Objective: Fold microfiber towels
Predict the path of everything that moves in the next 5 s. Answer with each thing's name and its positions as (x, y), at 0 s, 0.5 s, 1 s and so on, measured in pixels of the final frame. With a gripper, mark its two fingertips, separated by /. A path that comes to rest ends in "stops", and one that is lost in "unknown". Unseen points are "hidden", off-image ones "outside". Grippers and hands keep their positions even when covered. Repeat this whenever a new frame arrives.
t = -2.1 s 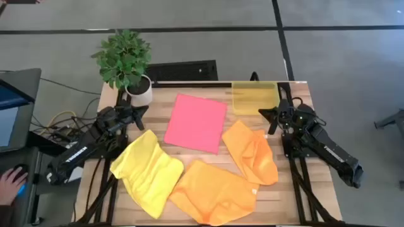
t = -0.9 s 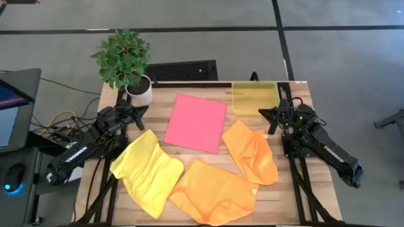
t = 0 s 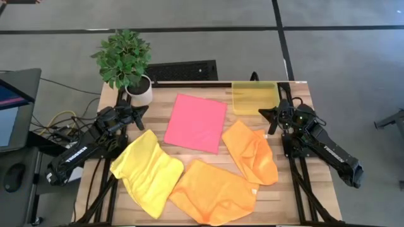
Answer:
robot's left gripper: (150, 107)/(150, 107) (150, 107)/(150, 107) (148, 105)/(148, 105) (146, 101)/(146, 101) (140, 99)/(140, 99) (152, 97)/(152, 97) (162, 117)/(162, 117) (160, 129)/(160, 129) (161, 131)/(161, 131) (167, 139)/(167, 139) (166, 144)/(167, 145)
robot's right gripper: (258, 111)/(259, 110) (258, 111)/(259, 110) (258, 111)/(259, 110) (258, 111)/(259, 110) (262, 104)/(262, 103) (267, 110)/(267, 108) (261, 118)/(260, 116) (256, 124)/(256, 123) (248, 121)/(247, 121) (235, 118)/(235, 118) (233, 114)/(234, 114)

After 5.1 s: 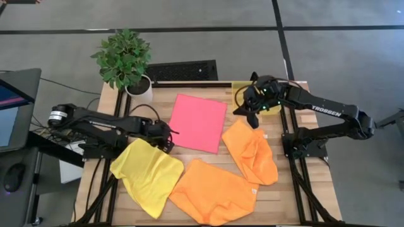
robot's left gripper: (165, 145)/(167, 146) (163, 141)/(168, 141) (163, 139)/(167, 139) (166, 142)/(170, 142) (166, 141)/(167, 141) (172, 140)/(172, 140) (177, 134)/(177, 134) (177, 135)/(177, 135) (177, 138)/(177, 138) stops
robot's right gripper: (234, 113)/(234, 113) (234, 112)/(234, 112) (234, 112)/(234, 112) (234, 112)/(234, 112) (233, 113)/(233, 112) (230, 124)/(230, 124) (232, 136)/(231, 136) (224, 148)/(222, 145) (217, 156)/(215, 152) stops

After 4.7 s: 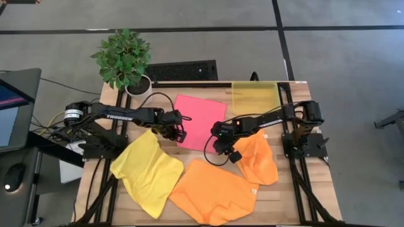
pink microfiber towel: (197, 124) (197, 124) (197, 124) (197, 124) (198, 124) (199, 123) (199, 119) (200, 118) (200, 116) (199, 113) (199, 113)
robot's left gripper: (178, 139)/(178, 139) (178, 139)/(178, 139) (178, 139)/(178, 139) (179, 139)/(179, 139) (179, 141)/(179, 141) (178, 137)/(178, 137) (174, 125)/(174, 125) (174, 125)/(174, 125) (173, 122)/(173, 122) (170, 112)/(170, 112) (175, 113)/(175, 113)
robot's right gripper: (219, 155)/(216, 151) (217, 154)/(215, 151) (218, 155)/(215, 152) (216, 156)/(213, 153) (217, 151)/(217, 150) (217, 137)/(216, 137) (217, 124)/(217, 124) (224, 130)/(224, 130) (223, 123)/(223, 123) (225, 111)/(225, 111) (227, 106)/(227, 106)

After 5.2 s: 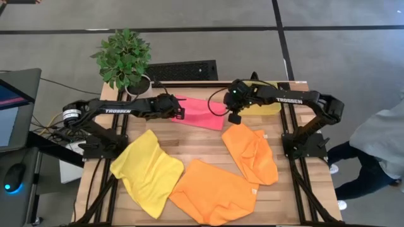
pink microfiber towel: (199, 113) (197, 112) (197, 112) (197, 112) (197, 112) (197, 112) (197, 112) (197, 112) (199, 112) (203, 113) (208, 113)
robot's left gripper: (174, 110)/(174, 110) (174, 105)/(177, 105) (174, 107)/(178, 111) (169, 121)/(172, 126) (169, 120)/(172, 125) (172, 118)/(174, 124) (170, 115)/(172, 121) (171, 118)/(173, 123) (176, 116)/(176, 116) (194, 117)/(194, 117) (206, 119)/(206, 119)
robot's right gripper: (227, 108)/(227, 108) (224, 111)/(225, 107) (224, 108)/(226, 101) (224, 100)/(226, 93) (221, 98)/(221, 91) (221, 97)/(222, 91) (222, 97)/(222, 91) (222, 97)/(222, 91) (222, 97)/(222, 92) (222, 95)/(223, 90) (225, 91)/(225, 86)

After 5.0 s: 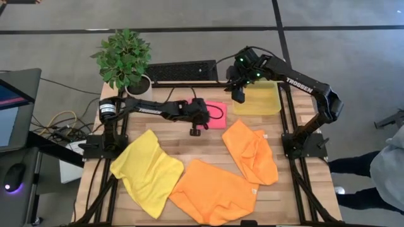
pink microfiber towel: (208, 113) (211, 114) (213, 114) (214, 115) (215, 115) (215, 115) (216, 116) stops
robot's left gripper: (206, 119)/(206, 119) (215, 119)/(215, 119) (219, 119)/(219, 119) (220, 118)/(220, 119) (221, 120)/(221, 121) (221, 117)/(220, 122) (226, 117)/(224, 123) (228, 117)/(226, 122) (216, 114)/(216, 120) (202, 102)/(203, 108) (197, 100)/(199, 106)
robot's right gripper: (225, 91)/(225, 86) (227, 90)/(227, 85) (229, 88)/(229, 83) (229, 89)/(230, 84) (229, 89)/(230, 84) (229, 89)/(230, 84) (230, 89)/(230, 84) (230, 89)/(230, 84) (232, 92)/(232, 86) (231, 104)/(230, 100) (226, 122)/(224, 118)

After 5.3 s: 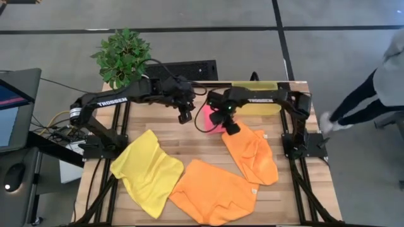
pink microfiber towel: (218, 117) (218, 117) (218, 117) (219, 117) (220, 117) (219, 116) (219, 112) (222, 106) (226, 100) (232, 97) (237, 98)
robot's right gripper: (223, 128)/(220, 123) (218, 132)/(216, 128) (217, 127)/(215, 122) (220, 130)/(217, 126) (225, 131)/(222, 127) (224, 128)/(222, 124) (220, 123)/(220, 123) (222, 119)/(222, 118) (225, 104)/(225, 103) (239, 95)/(239, 95) (251, 94)/(251, 94)

